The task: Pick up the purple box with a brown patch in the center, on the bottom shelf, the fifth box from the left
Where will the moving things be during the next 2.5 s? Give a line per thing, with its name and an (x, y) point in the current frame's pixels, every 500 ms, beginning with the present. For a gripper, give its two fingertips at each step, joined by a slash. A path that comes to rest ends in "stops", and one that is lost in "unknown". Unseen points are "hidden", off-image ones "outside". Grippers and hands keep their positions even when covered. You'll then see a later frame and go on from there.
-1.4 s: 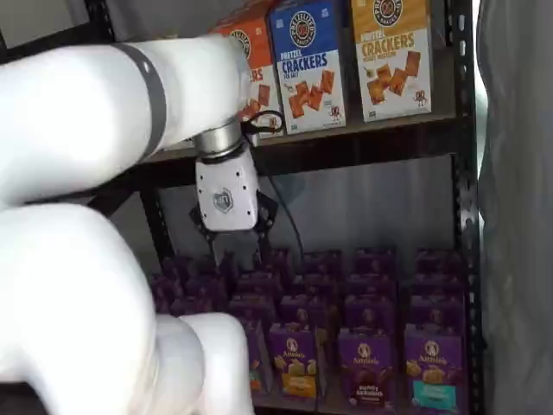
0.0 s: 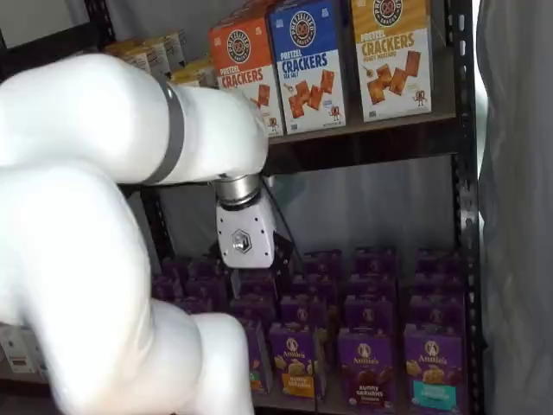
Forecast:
gripper: (240, 290)/(280, 291) (252, 313)/(292, 314) (262, 334)/(301, 334) (271, 356)/(308, 356) (278, 365)/(314, 367) (292, 366)/(327, 366)

